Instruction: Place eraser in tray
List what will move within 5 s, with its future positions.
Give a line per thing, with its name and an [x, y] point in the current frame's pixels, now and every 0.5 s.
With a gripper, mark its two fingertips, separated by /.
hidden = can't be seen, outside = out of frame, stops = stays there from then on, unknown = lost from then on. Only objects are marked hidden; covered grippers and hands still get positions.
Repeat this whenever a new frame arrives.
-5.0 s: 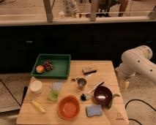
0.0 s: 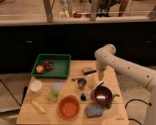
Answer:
robot's right gripper: [100, 80]/[96, 67] [98, 79]/[96, 66] [97, 79]/[95, 65] [95, 78]/[94, 65] [94, 78]/[94, 65] [92, 78]/[93, 65] [91, 78]/[92, 65] [91, 78]/[93, 65] stops

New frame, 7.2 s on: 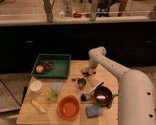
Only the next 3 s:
robot's right gripper: [90, 75]/[90, 69] [90, 73]/[90, 72] [90, 73]/[90, 72] [90, 73]/[90, 70] [89, 74]/[89, 68] [88, 75]/[87, 67] [87, 76]/[86, 64]

